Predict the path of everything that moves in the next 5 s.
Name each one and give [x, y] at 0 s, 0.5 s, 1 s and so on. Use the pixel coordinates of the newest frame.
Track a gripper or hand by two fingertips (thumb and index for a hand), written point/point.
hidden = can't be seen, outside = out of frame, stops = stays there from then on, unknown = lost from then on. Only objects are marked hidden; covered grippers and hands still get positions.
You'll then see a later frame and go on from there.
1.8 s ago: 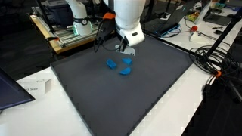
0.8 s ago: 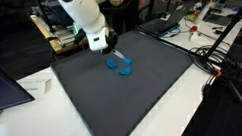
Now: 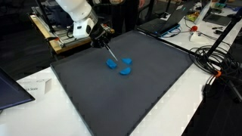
white dough scraper: [111, 53] [117, 45] [119, 41] [119, 41] [120, 41] [120, 37] [123, 34] [126, 36] [129, 39] [131, 41] [133, 40]
gripper: [108, 49]/[108, 49] [112, 41]/[113, 41] [113, 38]/[114, 37] [113, 37]/[114, 37] [116, 37]/[117, 37] [118, 33]/[119, 33] [120, 30]/[121, 29] [126, 30]/[127, 29] [128, 35]/[129, 35] [131, 38]/[132, 38] [132, 37]/[133, 37]

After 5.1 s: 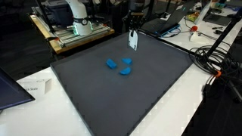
white dough scraper: [133, 40] [133, 42] [131, 46] [130, 50] [130, 53] [130, 56] [129, 57] [129, 57] [128, 57] [124, 56] [119, 54]
blue dough slice: [126, 61] [126, 61] [126, 61] [126, 61] [126, 61] [126, 61] [126, 61] [126, 61] [126, 61] [122, 61] [115, 61]
gripper: [132, 37]/[133, 36] [132, 37]/[133, 37] [130, 43]/[131, 43] [129, 47]/[129, 47] [128, 50]/[129, 50] [129, 52]/[130, 52] [129, 53]/[129, 53] [128, 53]/[128, 53] [126, 54]/[127, 53] [123, 53]/[124, 53] [116, 51]/[117, 51]

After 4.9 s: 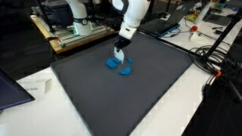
white dough scraper: [119, 55] [119, 51] [118, 44] [121, 35] [123, 37] [125, 42] [127, 46] [125, 49] [127, 51] [132, 52] [135, 53]
gripper: [118, 52]/[118, 52] [117, 48]/[117, 48] [117, 40]/[117, 40] [119, 30]/[120, 30] [125, 32]/[126, 32] [127, 38]/[128, 38] [128, 43]/[129, 43] [127, 46]/[127, 47] [128, 48]/[128, 48] [134, 48]/[135, 49] [140, 50]/[140, 50]

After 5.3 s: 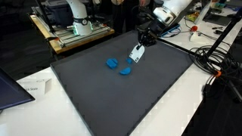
white dough scraper: [137, 53] [130, 49] [126, 46] [124, 45] [124, 43] [125, 39] [126, 37] [125, 38] [125, 40] [125, 42] [127, 41]
gripper: [137, 49]/[138, 50] [130, 46]/[130, 46] [126, 44]/[126, 44] [122, 44]/[123, 44] [121, 42]/[121, 42] [123, 37]/[124, 37] [123, 34]/[124, 34] [121, 37]/[121, 37] [119, 42]/[120, 41] [119, 40]/[120, 39] [121, 37]/[122, 36]

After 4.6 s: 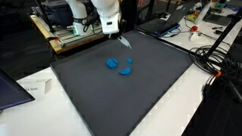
white dough scraper: [125, 42] [127, 41] [130, 39] [133, 38] [137, 36] [136, 38] [132, 41] [127, 34] [122, 26] [122, 21] [121, 15]
human hand on the right: [139, 3]/[138, 7] [139, 3]/[138, 7] [139, 3]/[138, 7] [139, 3]/[139, 7] [139, 3]/[139, 7] [139, 3]/[139, 7] [139, 3]/[139, 7] [139, 3]/[139, 7] [138, 4]/[138, 8] [136, 5]/[136, 9] [134, 6]/[134, 10]
gripper: [120, 39]/[120, 38] [122, 37]/[122, 36] [124, 36]/[124, 36] [127, 35]/[127, 35] [131, 34]/[131, 33] [133, 37]/[133, 36] [128, 38]/[128, 38] [123, 32]/[123, 32] [119, 22]/[119, 21] [118, 15]/[119, 15] [117, 13]/[118, 13]

